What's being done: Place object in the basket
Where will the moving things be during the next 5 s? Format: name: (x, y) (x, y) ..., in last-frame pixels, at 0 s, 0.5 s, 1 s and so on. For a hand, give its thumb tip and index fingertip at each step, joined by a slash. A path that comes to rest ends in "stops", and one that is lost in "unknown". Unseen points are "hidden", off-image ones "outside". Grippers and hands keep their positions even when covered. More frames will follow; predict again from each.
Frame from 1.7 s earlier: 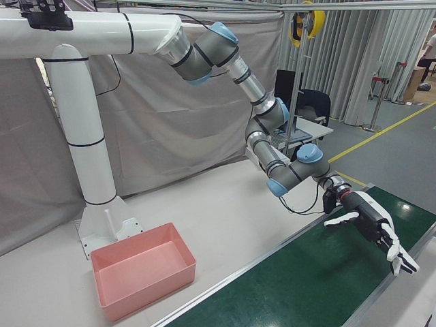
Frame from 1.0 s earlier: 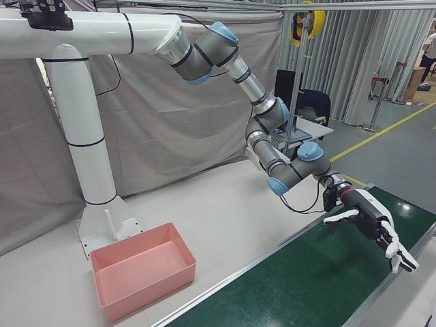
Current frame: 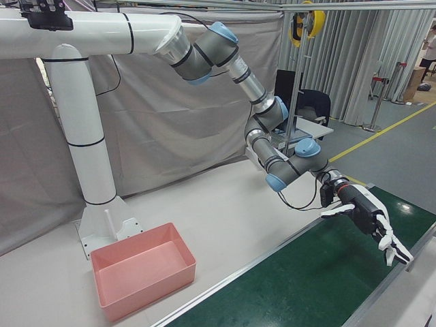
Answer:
five-fingered robot hand: (321, 215)/(380, 249) (321, 214)/(380, 248) (321, 214)/(380, 248) (320, 212)/(378, 246) (320, 211)/(377, 243) (321, 209)/(377, 241) (321, 207)/(378, 238) (320, 206)/(377, 237) (319, 206)/(375, 237) (318, 206)/(372, 237) (316, 204)/(369, 235)

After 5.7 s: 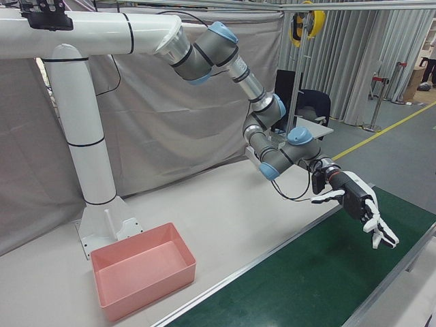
red plush toy: hidden hidden hidden hidden (180, 326) (192, 326) (204, 326) (215, 326) (226, 326) (237, 326) (247, 321)
five-fingered robot hand: (311, 200)/(364, 231) (310, 199)/(362, 230) (308, 198)/(361, 228) (302, 191)/(353, 220) (297, 184)/(347, 213) (301, 193)/(352, 222) (306, 202)/(357, 230) stops

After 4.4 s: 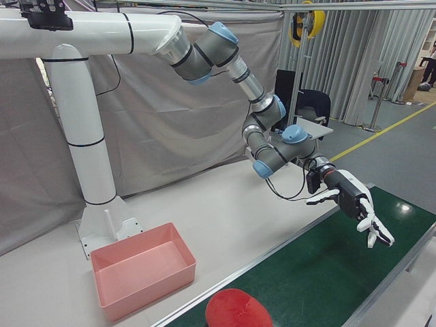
red plush toy: (236, 326) (245, 322) (254, 316) (263, 310) (271, 303) (278, 298) (286, 292) (292, 287) (298, 282) (304, 277) (306, 272)
five-fingered robot hand: (306, 202)/(358, 230) (305, 203)/(357, 231) (304, 204)/(355, 233) (303, 204)/(354, 234) (303, 204)/(354, 234) (304, 205)/(354, 234) (304, 206)/(354, 234) (300, 214)/(356, 244) (292, 222)/(348, 255) (284, 230)/(336, 266) (280, 237)/(328, 274)

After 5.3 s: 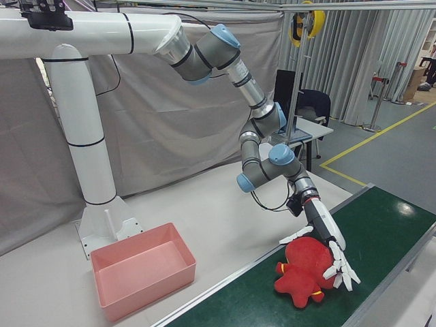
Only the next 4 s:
red plush toy: (305, 269) (284, 255) (263, 242) (201, 234) (171, 232) (153, 235) (153, 249) (153, 263) (153, 264)
five-fingered robot hand: (279, 243)/(324, 277) (262, 231)/(300, 257) (245, 220)/(276, 237) (193, 212)/(209, 234) (167, 208)/(175, 234) (152, 205)/(154, 236) (152, 201)/(151, 239) (151, 198)/(148, 242) (150, 193)/(149, 233)

